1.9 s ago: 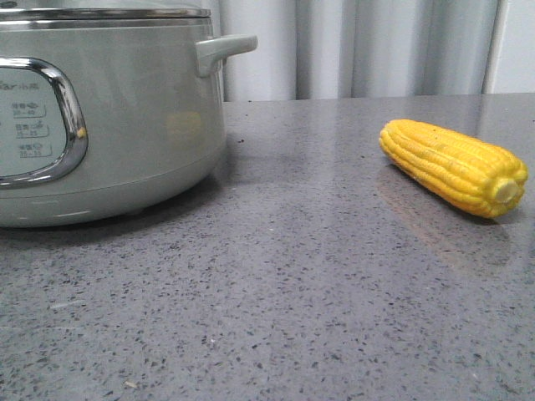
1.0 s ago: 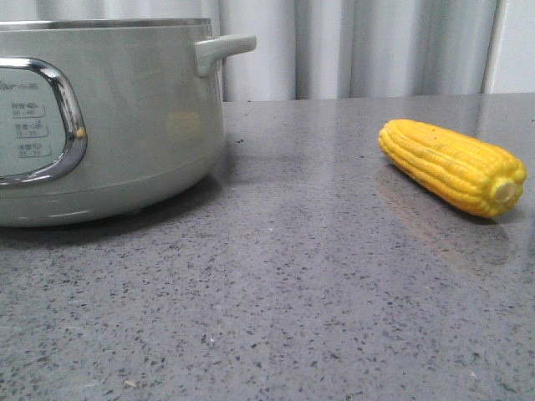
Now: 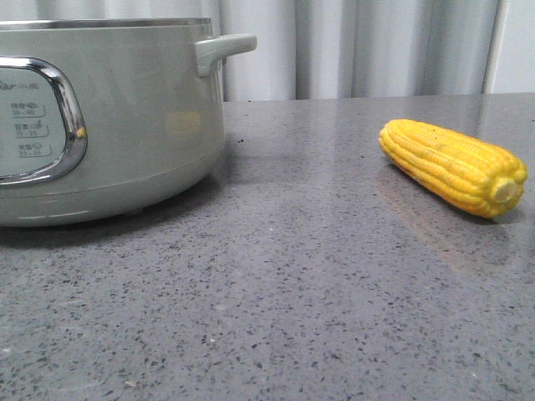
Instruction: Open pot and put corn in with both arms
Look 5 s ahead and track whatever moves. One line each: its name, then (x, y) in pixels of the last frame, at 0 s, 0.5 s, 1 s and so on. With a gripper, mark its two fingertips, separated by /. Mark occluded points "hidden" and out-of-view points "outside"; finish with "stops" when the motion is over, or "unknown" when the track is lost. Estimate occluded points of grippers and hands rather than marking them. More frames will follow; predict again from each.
yellow corn cob: (455, 167) (455, 167) (455, 167) (455, 167) (455, 167) (449, 155) (446, 147) hidden hidden hidden hidden
black right gripper: outside outside outside outside (414, 41)/(527, 53) (411, 123)/(504, 121) (410, 173)/(490, 162) outside outside outside outside

